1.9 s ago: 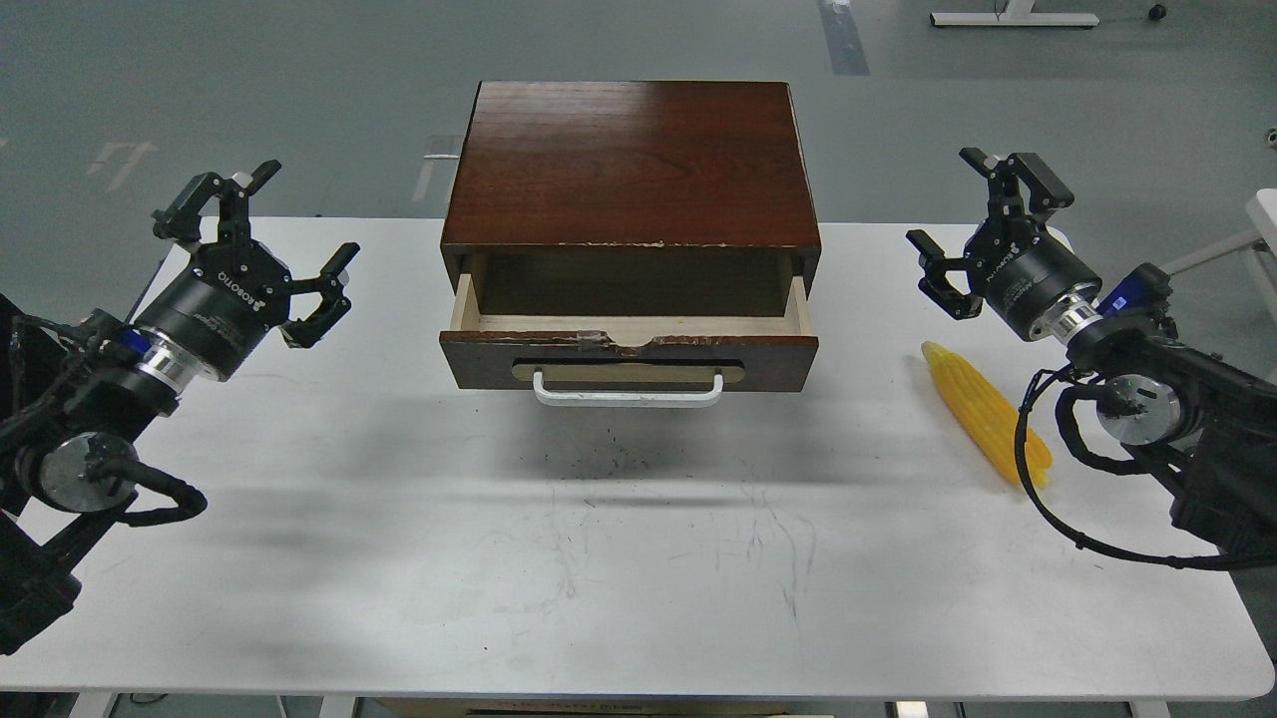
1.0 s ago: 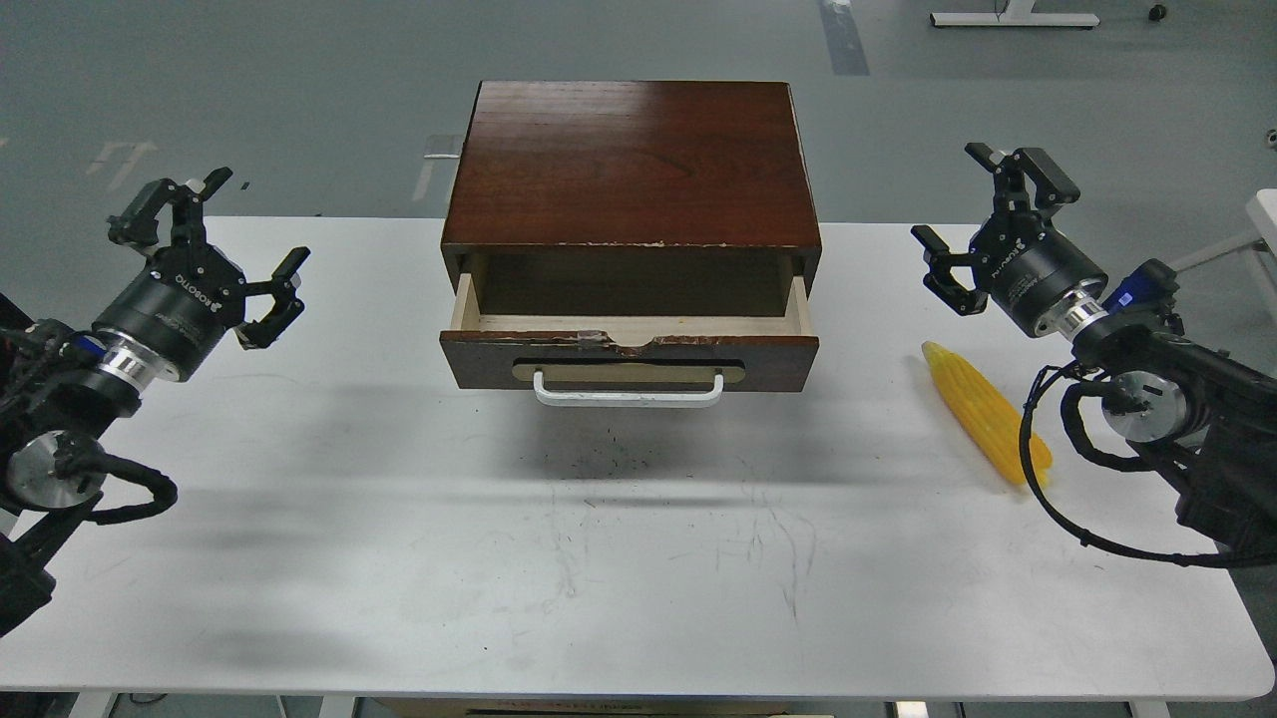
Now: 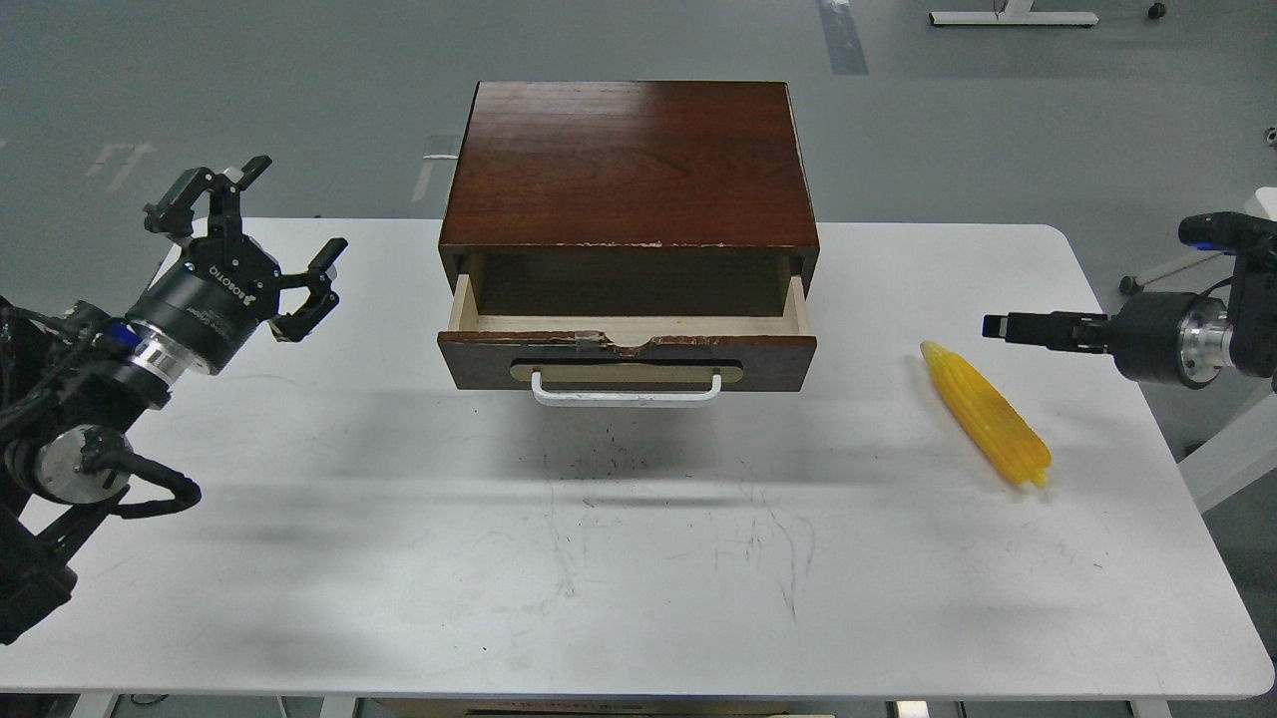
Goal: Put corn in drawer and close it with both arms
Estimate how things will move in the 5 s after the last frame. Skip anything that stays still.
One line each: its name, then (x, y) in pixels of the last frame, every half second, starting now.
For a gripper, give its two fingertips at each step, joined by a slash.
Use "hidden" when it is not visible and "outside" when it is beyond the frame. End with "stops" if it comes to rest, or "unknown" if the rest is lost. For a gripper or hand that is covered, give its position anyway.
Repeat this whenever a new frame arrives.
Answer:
yellow corn cob: (986, 413) (986, 413) (978, 385) (962, 336) (790, 49) (607, 213) (605, 278) (616, 295) (660, 305) stops
robot's left gripper: (260, 156)/(333, 230) (256, 156)/(330, 230) (252, 156)/(325, 231) (245, 152)/(319, 227) (246, 142)/(321, 219) (224, 135)/(301, 213) (210, 132)/(288, 211) (209, 132)/(287, 211) (210, 131)/(289, 210) (198, 125)/(278, 205) (169, 103)/(257, 182)
robot's right gripper: (991, 310)/(1049, 323) (952, 396)/(1014, 388) (964, 420)/(991, 414) (958, 335)/(964, 333) (765, 57)/(772, 52) (630, 226)/(633, 216) (628, 295)/(633, 262) (633, 319)/(643, 250) (602, 293)/(622, 206) (680, 55)/(742, 52) (1015, 70)/(985, 148)

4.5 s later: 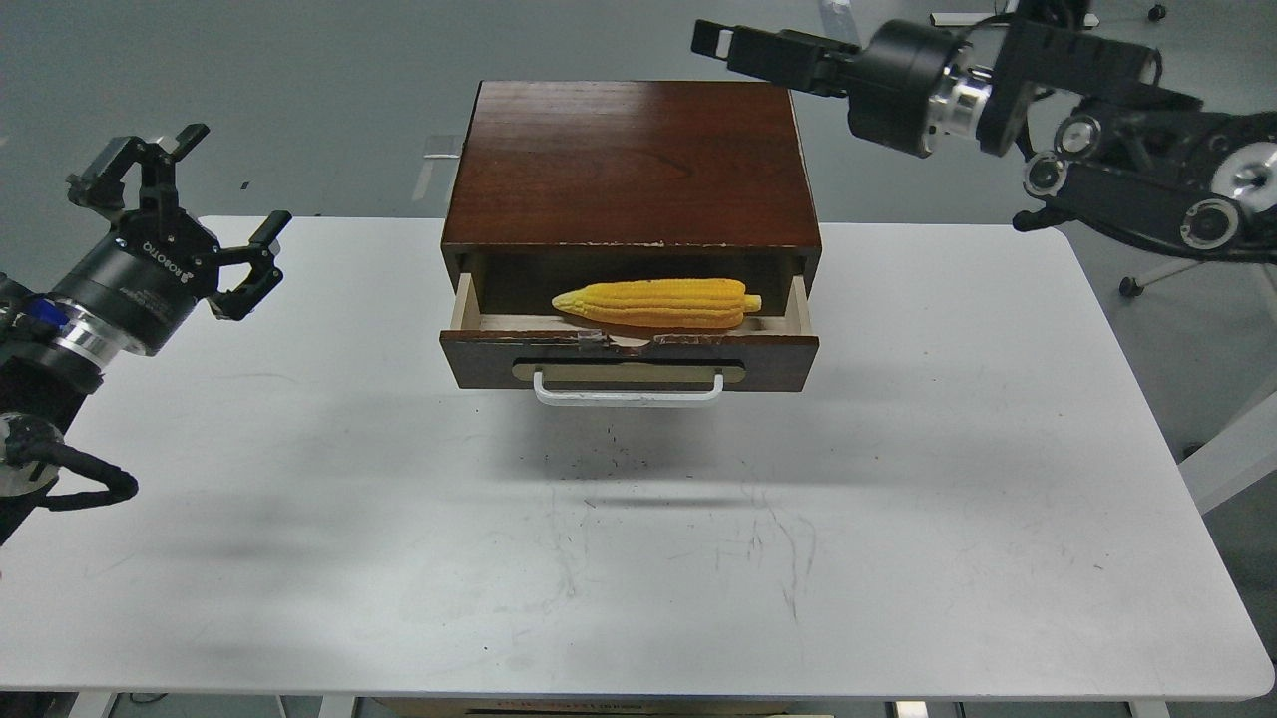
yellow corn cob: (660, 305) (660, 305) (660, 305) (660, 305) (660, 305) (660, 305) (660, 305) (660, 305) (659, 302) (658, 288) (657, 276)
wooden drawer with white handle: (629, 333) (629, 333) (629, 333) (629, 333) (629, 333) (629, 333) (629, 333) (629, 333) (629, 330) (630, 317) (629, 305)
robot's left gripper: (197, 125)/(278, 205) (169, 103)/(257, 183) (192, 118)/(277, 196) outside (555, 133)/(555, 133) (603, 407)/(603, 407) (578, 446)/(578, 446) (573, 430)/(573, 430) (570, 404)/(570, 404) (577, 385)/(577, 385) (574, 369)/(574, 369)
robot's right gripper: (688, 49)/(749, 51) (1019, 74)/(988, 152) (995, 149)/(942, 222) (997, 150)/(945, 224) (988, 167)/(941, 240) (995, 176)/(949, 249) (1009, 179)/(963, 252) (1020, 185)/(974, 258) (1021, 186)/(975, 259) (1026, 192)/(980, 265) (1036, 193)/(989, 266)

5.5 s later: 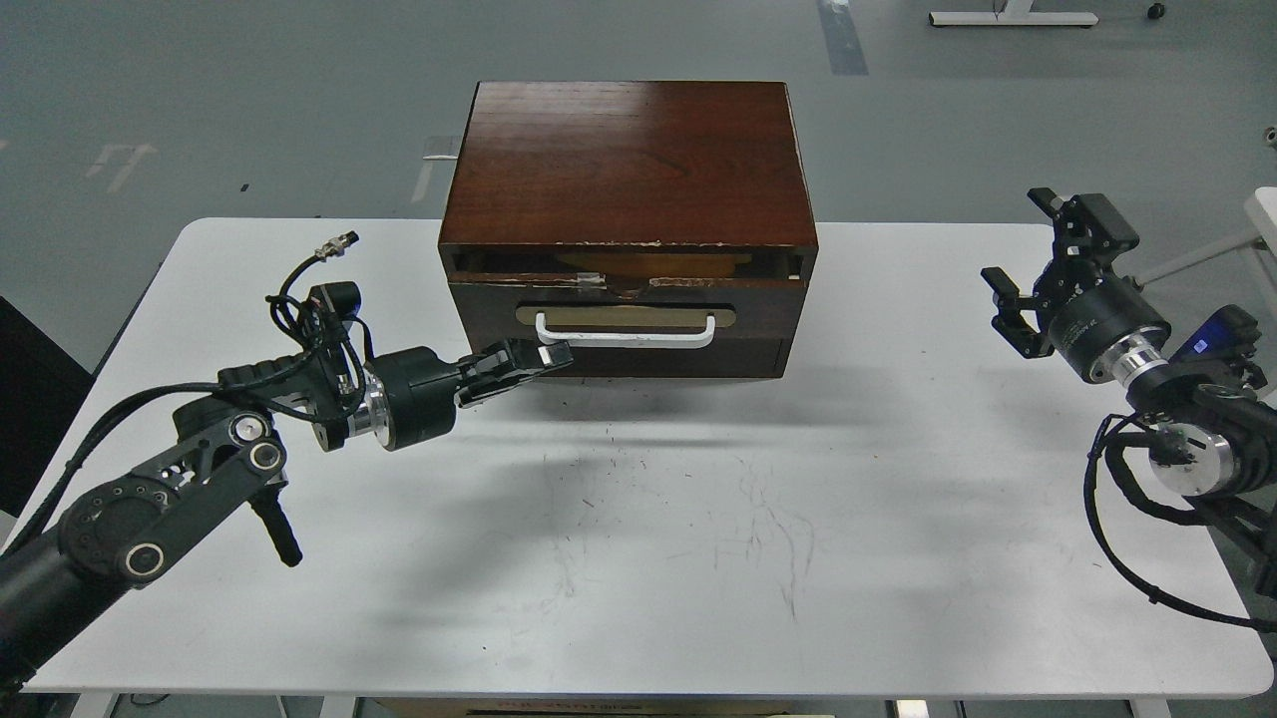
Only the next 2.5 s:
robot's left gripper: (566, 353)/(566, 353) (552, 323)/(552, 323) (559, 320)/(559, 320) (573, 336)/(572, 337) (469, 196)/(484, 271) (261, 156)/(329, 239)

